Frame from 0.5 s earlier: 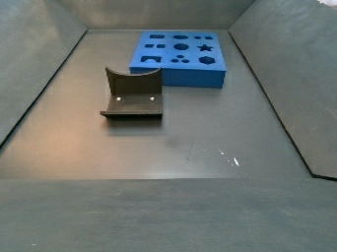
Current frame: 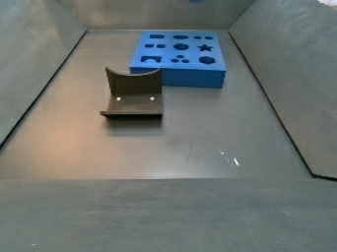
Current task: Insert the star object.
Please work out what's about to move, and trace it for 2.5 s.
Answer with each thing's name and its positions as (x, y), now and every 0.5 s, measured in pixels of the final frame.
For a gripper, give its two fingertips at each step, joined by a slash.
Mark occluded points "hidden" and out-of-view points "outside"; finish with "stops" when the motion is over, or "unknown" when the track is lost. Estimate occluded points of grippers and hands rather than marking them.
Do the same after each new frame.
blue star-shaped peg: (196, 1) (208, 13) (211, 26) (206, 29) (205, 30) (205, 39)
robot gripper: outside (204, 14)/(223, 13) (203, 21)/(222, 20) (198, 24)/(217, 23) (197, 26)/(215, 24) (197, 37)/(214, 34)

